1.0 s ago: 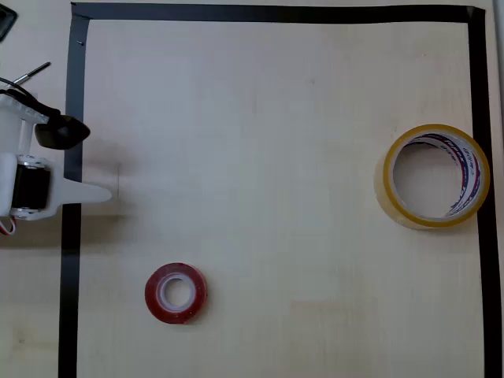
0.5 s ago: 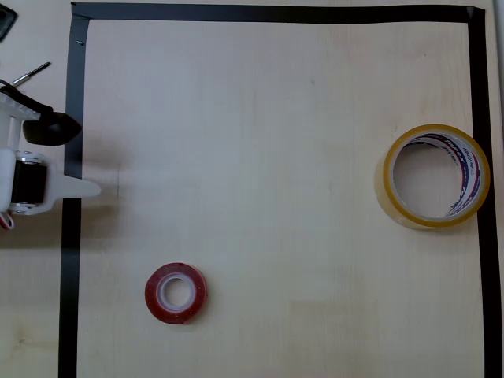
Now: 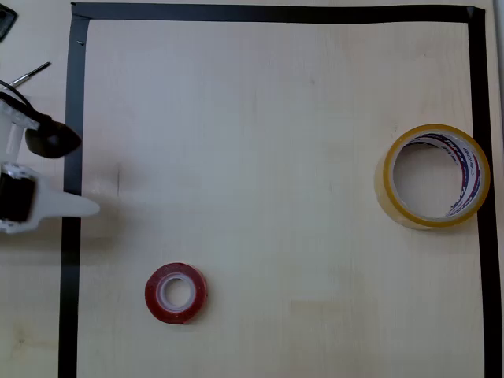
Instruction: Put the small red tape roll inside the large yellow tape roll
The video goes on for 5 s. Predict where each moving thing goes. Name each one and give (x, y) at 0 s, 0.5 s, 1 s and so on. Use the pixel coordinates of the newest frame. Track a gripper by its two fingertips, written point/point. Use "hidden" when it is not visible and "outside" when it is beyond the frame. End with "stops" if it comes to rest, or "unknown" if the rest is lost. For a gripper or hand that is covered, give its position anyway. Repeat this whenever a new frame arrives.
small red tape roll: (176, 293) (176, 293) (176, 293) (176, 293) (176, 293) (176, 293) (160, 287) (207, 225) (254, 163) (302, 132) (352, 120)
gripper: (98, 207)/(98, 207) (135, 264)/(135, 264) (141, 277)/(141, 277) (146, 270)/(165, 284) (148, 270)/(169, 285) (141, 269)/(162, 284) (141, 274)/(149, 280) (172, 238)/(179, 242) (236, 142)/(241, 142) (313, 132)/(319, 131) (362, 119)/(368, 118)

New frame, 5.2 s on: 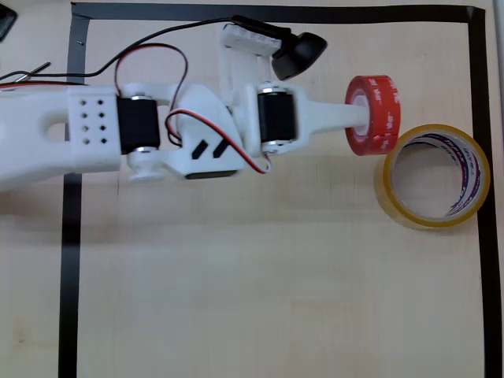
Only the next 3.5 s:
small red tape roll: (373, 115) (393, 140) (409, 160) (422, 168) (434, 171) stops
gripper: (369, 117)/(376, 116) (390, 149)/(396, 149) (403, 155)/(410, 156) (410, 172)/(422, 174) (400, 186)/(402, 186) (261, 182)/(261, 182) (112, 178)/(112, 178) (104, 200)/(104, 200)

